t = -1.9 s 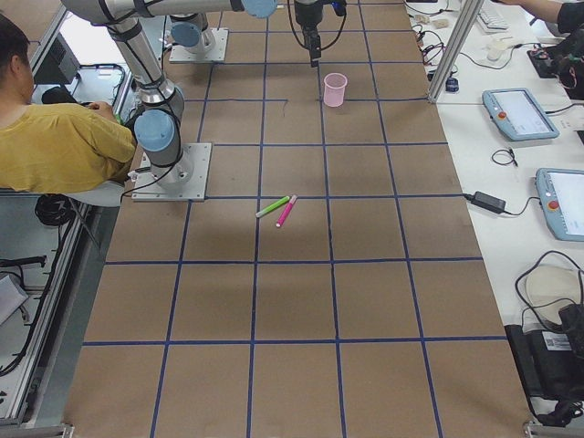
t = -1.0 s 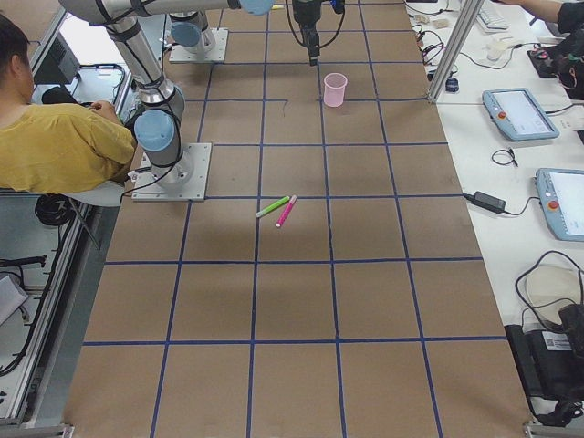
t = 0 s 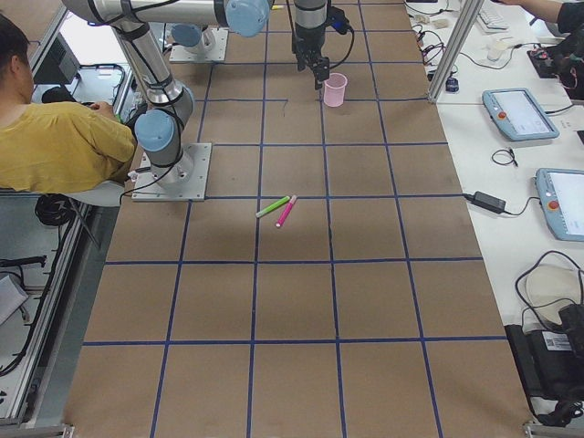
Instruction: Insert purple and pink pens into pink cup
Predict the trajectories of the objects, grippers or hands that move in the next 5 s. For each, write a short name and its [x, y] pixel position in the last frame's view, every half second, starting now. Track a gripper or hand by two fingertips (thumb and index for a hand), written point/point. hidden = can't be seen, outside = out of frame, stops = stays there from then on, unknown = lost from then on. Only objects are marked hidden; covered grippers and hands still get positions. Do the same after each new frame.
pink pen: [287, 211] [287, 211] [287, 211] [287, 211] [287, 211] [287, 211] [287, 211] [297, 211] [309, 211] [323, 179] [341, 117]
robot's left gripper: outside outside/[298, 6] [315, 8]/[303, 15] [319, 16]/[307, 22] [318, 18]/[306, 24] [317, 20]/[306, 26] [313, 24]/[309, 26] [312, 26]/[310, 28] [314, 23]/[312, 24] [318, 13]/[315, 15] [319, 7]/[316, 9]
robot's right gripper: [302, 70]/[318, 87] [291, 128]/[315, 145] [277, 169]/[302, 181] [284, 187]/[308, 198] [289, 209]/[312, 218] [279, 212]/[303, 217] [277, 211]/[298, 216] [285, 215]/[295, 217] [296, 219]/[300, 220] [332, 187]/[338, 187] [347, 121]/[353, 120]

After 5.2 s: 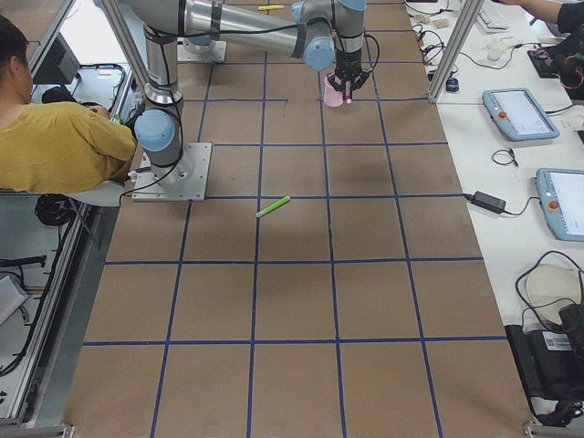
pink pen: [349, 92] [339, 71] [338, 76] [337, 83] [336, 86] stops
purple pen: hidden hidden hidden hidden hidden hidden hidden hidden [341, 75] [340, 85] [338, 87]
robot's left gripper: [318, 7]/[316, 9] [319, 7]/[316, 8] [321, 8]/[319, 9] [324, 8]/[322, 9] [328, 9]/[326, 10] [340, 17]/[337, 18] [351, 31]/[348, 33] [354, 50]/[351, 52] [348, 67]/[345, 69] [351, 67]/[343, 73] [354, 44]/[341, 53]
robot's right gripper: [344, 101]/[349, 100] [336, 76]/[341, 76] [332, 78]/[336, 78] [331, 81]/[336, 80] [328, 77]/[350, 74] [331, 72]/[358, 72] [315, 61]/[340, 68] [314, 51]/[323, 66] [314, 47]/[320, 63] [318, 45]/[324, 62] [325, 42]/[331, 61]

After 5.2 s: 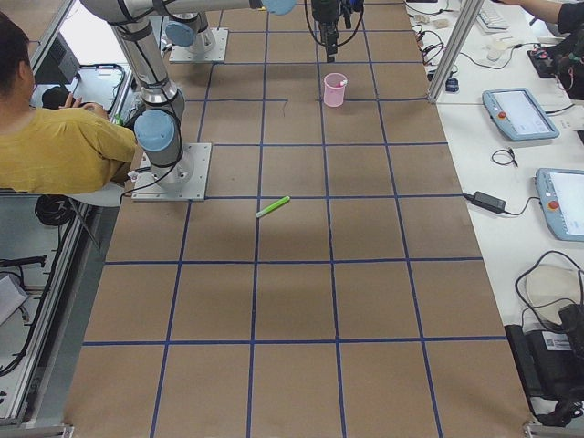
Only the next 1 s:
human hand on the right: [87, 109]/[81, 106] [99, 114]/[95, 111] [110, 119]/[107, 115]
robot's left gripper: [348, 30]/[336, 39] outside/[313, 2] outside

